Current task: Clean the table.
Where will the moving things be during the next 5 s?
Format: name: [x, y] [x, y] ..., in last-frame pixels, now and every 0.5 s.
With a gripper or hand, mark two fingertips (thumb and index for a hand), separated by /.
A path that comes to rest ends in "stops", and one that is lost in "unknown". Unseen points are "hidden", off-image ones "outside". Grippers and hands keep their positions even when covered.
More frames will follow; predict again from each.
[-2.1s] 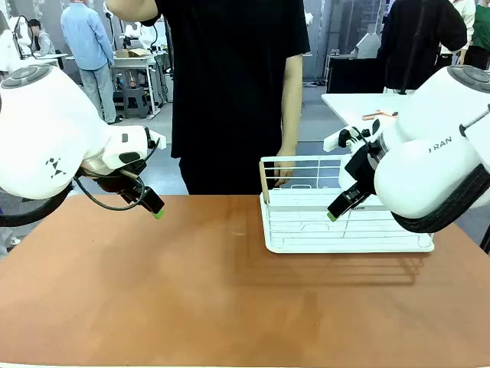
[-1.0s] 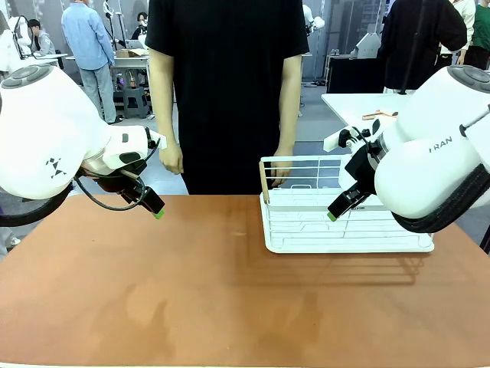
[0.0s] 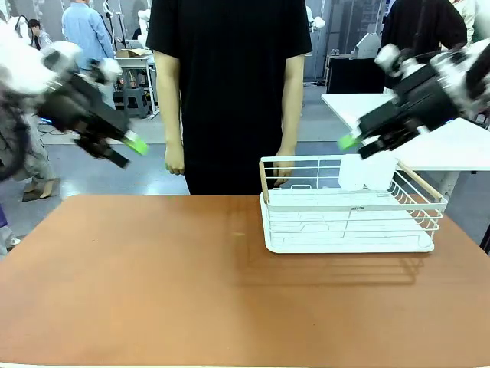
pink lint roller: hidden [381, 116] [381, 116] [381, 116] [381, 116] [381, 116] [381, 116] [387, 108] [359, 101] [260, 110] [167, 128]
hand on the left: [184, 170]/[179, 174] [192, 178]/[190, 183] [193, 177]/[191, 183] [194, 181]/[191, 186] [194, 184]/[192, 189] [211, 185]/[208, 192] [262, 172]/[258, 178] [266, 165]/[262, 172] [243, 155]/[242, 163] [219, 127]/[222, 137] [167, 124]/[153, 134]
hand on the right: [275, 176]/[276, 186] [275, 176]/[276, 185] [275, 176]/[276, 186] [273, 172]/[274, 181] [271, 168]/[273, 176] [279, 155]/[282, 163] [311, 144]/[315, 151] [368, 103]/[370, 108] [354, 95]/[353, 103] [263, 85]/[265, 94] [221, 124]/[222, 134]
robot's left gripper: [144, 155]/[128, 166] [12, 94]/[26, 139] outside outside outside stops
robot's right gripper: [359, 153]/[342, 143] [440, 150]/[447, 109] [478, 161]/[488, 117] [482, 161]/outside outside stops

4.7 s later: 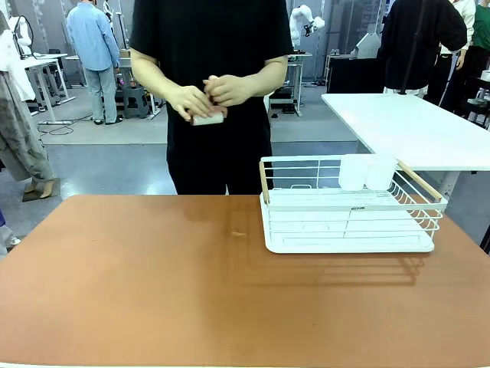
pink lint roller: [207, 113] [139, 138] [96, 135] [72, 135] [77, 141] [76, 140] [82, 140] [87, 141] [92, 146] [96, 149] [95, 150]
hand on the left: [210, 105]/[210, 114] [138, 137]/[115, 148] [96, 131]/[78, 146] [74, 130]/[59, 146] [80, 135]/[64, 149] [79, 134]/[62, 149] [85, 135]/[70, 149] [91, 137]/[77, 150] [95, 141]/[81, 153] [100, 144]/[85, 156] [115, 158]/[102, 166]
hand on the right: [204, 81]/[207, 94] [231, 152]/[233, 161] [272, 170]/[274, 178] [301, 180]/[303, 189] [303, 180]/[306, 189] [280, 182]/[284, 189] [282, 182]/[285, 189] [284, 182]/[287, 189] stops
robot's left gripper: outside outside outside outside outside outside [30, 82]/[12, 126] [56, 115]/[33, 151] [74, 123]/[51, 158] [84, 134]/[69, 157] [80, 141]/[75, 150]

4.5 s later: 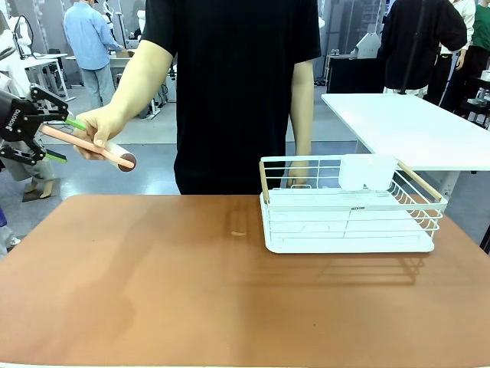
white wire dish rack: [351, 205] [351, 205] [351, 205] [351, 205] [351, 205] [351, 205] [337, 194] [302, 166] [267, 138] [230, 124] [216, 124]
hand on the left: [100, 144]/[85, 156] [115, 158]/[102, 166] [131, 171]/[119, 176] [160, 182]/[154, 186] [174, 189]/[168, 196] [222, 189]/[216, 203] [248, 178]/[242, 197] [221, 153]/[215, 170] [194, 128]/[188, 144] [174, 110]/[169, 127] [163, 111]/[158, 127]
hand on the right: [288, 182]/[291, 189] [286, 182]/[289, 189] [285, 182]/[288, 189] [280, 182]/[284, 189] [270, 181]/[273, 189] [344, 172]/[351, 184] [390, 159]/[399, 174] [362, 145]/[368, 159] [334, 131]/[337, 143] [299, 125]/[302, 141] [283, 121]/[286, 140]
robot's left gripper: [84, 134]/[69, 157] [80, 141]/[75, 150] [79, 141]/[74, 149] [79, 141]/[75, 149] [79, 141]/[75, 149] [79, 141]/[75, 149] [79, 141]/[75, 149] [79, 141]/[75, 149] [79, 141]/[75, 149] [79, 141]/[75, 149] [77, 134]/[72, 140]

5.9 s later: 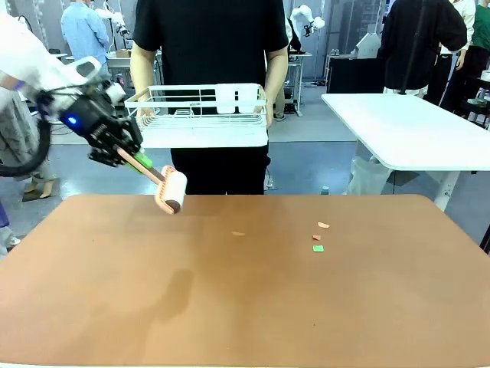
pink lint roller: [160, 183] [174, 192] [188, 198] [227, 209] [263, 216] [285, 220] [307, 224] [333, 226] [358, 227] [366, 233] [317, 193]
white wire dish rack: [199, 117] [211, 117] [223, 117] [229, 117] [230, 118] [229, 118] [228, 119] [228, 119] [227, 120] [224, 120] [222, 120]
green paper scrap: [318, 248] [318, 248] [318, 248] [318, 248] [318, 248] [319, 248] [320, 248] [346, 243] [380, 239] [388, 251] [335, 216]
light orange paper scrap: [323, 225] [323, 225] [323, 225] [323, 225] [323, 225] hidden hidden hidden [363, 214] [379, 224] [332, 190]
hand on the left: [151, 113]/[145, 127] [162, 113]/[156, 126] [171, 112]/[165, 126] [176, 112]/[170, 126] [176, 112]/[170, 126] [175, 112]/[169, 126] [174, 112]/[167, 126] [172, 112]/[166, 126] [170, 112]/[165, 126] stops
hand on the right: [258, 111]/[263, 127] [269, 111]/[275, 125] [279, 111]/[285, 125] [282, 112]/[288, 125] [283, 112]/[289, 125] [283, 112]/[288, 126] [282, 112]/[287, 126] [281, 112]/[287, 127] stops
robot's left gripper: [150, 168]/[144, 172] [162, 175]/[156, 179] [170, 180]/[164, 184] [219, 198]/[214, 202] [250, 201]/[244, 205] [256, 209]/[251, 213] [286, 212]/[280, 216] [326, 216]/[320, 219] [348, 217]/[342, 221] [359, 218]/[352, 222] [342, 178]/[334, 182]

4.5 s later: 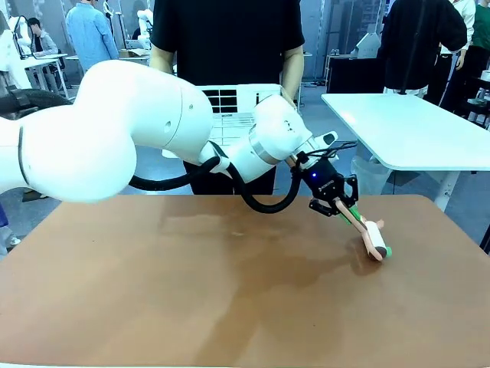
pink lint roller: [366, 233] [317, 193] [252, 153] [135, 141] [93, 146] [88, 147] stops
white wire dish rack: [224, 120] [222, 120] [220, 120] [214, 119] [208, 119] [206, 123] [205, 127] [215, 151] [223, 190] [222, 212] [222, 214]
green paper scrap: [388, 251] [335, 216] [266, 179] [151, 170] [110, 176] [105, 177] stops
light orange paper scrap: [379, 224] [332, 190] [269, 153] [161, 140] [122, 146] [117, 147] stops
hand on the left: [168, 113]/[163, 126] [167, 112]/[162, 126] [165, 112]/[161, 127] [162, 111]/[156, 126] [159, 112]/[153, 126] [157, 114]/[150, 130] [155, 116]/[148, 133] [160, 139]/[152, 157] [159, 169]/[150, 185] [164, 180]/[156, 192] [188, 178]/[184, 186]
hand on the right: [279, 112]/[286, 127] [277, 112]/[284, 127] [276, 112]/[282, 126] [272, 111]/[279, 126] [268, 112]/[275, 128] [267, 114]/[275, 132] [266, 116]/[274, 136] [276, 139]/[286, 155] [294, 173]/[304, 190] [303, 187]/[310, 203] [302, 181]/[309, 191]
robot's left gripper: [359, 218]/[352, 222] [342, 178]/[334, 182] [257, 138]/[249, 141] [131, 123]/[122, 124] [81, 129]/[72, 130] stops

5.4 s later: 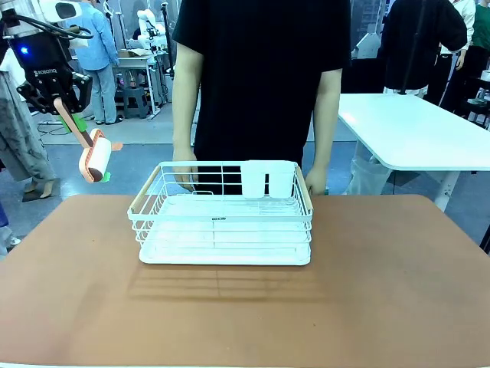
pink lint roller: [87, 146] [87, 146] [88, 148] [91, 152] [93, 155] [95, 169] [97, 190] [100, 210] [98, 219] [96, 226] [93, 235]
light orange paper scrap: [116, 146] [116, 146] hidden hidden hidden hidden hidden hidden hidden [90, 215] [89, 215]
hand on the left: [197, 181]/[193, 190] [198, 179]/[193, 186] [193, 177]/[188, 184] [192, 178]/[188, 184] [191, 178]/[187, 185] stops
hand on the right: [307, 187]/[313, 196] [293, 182]/[297, 191] [284, 178]/[287, 188] [282, 178]/[285, 187] [280, 177]/[282, 187] [278, 177]/[280, 187] [276, 177]/[278, 187] stops
robot's left gripper: [82, 130]/[73, 131] [82, 130]/[73, 131] [82, 130]/[73, 131] [75, 136]/[65, 139] [81, 141]/[74, 146] [93, 155]/[87, 160] [96, 183]/[91, 189] [94, 202]/[87, 211] [96, 190]/[79, 214] [78, 191]/[54, 218] [70, 173]/[43, 201]

